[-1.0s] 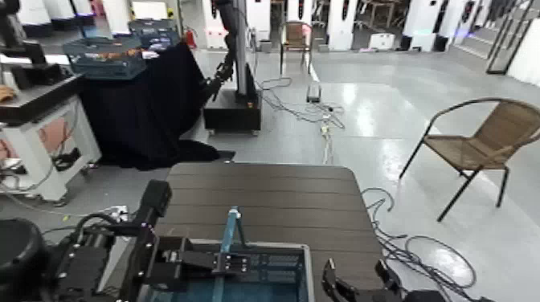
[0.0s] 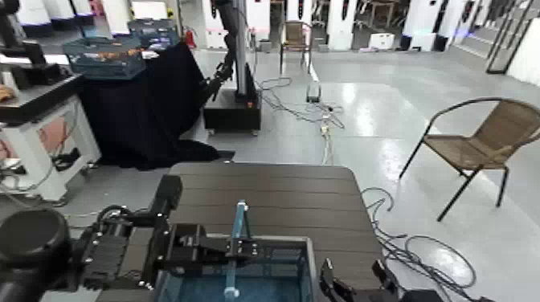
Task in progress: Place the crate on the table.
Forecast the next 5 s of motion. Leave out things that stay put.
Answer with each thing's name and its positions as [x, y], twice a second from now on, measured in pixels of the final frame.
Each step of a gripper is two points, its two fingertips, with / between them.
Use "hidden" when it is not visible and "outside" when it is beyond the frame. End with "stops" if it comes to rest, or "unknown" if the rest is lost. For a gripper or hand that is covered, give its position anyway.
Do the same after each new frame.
blue crate with handles: [235, 280] [245, 268] [255, 255] [263, 250] [264, 248] [264, 251] stops
robot's left gripper: [256, 252]/[256, 251] [266, 233]/[266, 232] [278, 225]/[278, 224] [284, 215]/[284, 214] [284, 213]/[285, 212] [284, 215]/[284, 214] [283, 218]/[283, 218] [280, 221]/[282, 215] [272, 219]/[274, 202] [253, 204]/[258, 195] [215, 196]/[229, 193]

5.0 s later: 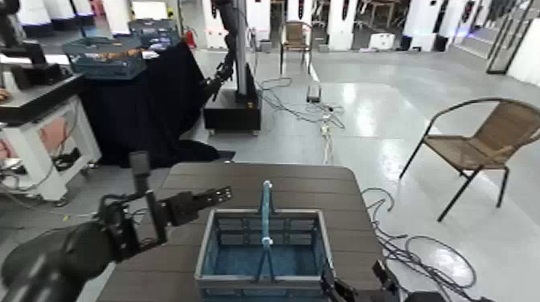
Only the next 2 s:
robot's left gripper: [215, 196]/[229, 193] [171, 203]/[195, 205] [142, 243]/[181, 244] [133, 271]/[179, 272] [134, 274]/[181, 276]

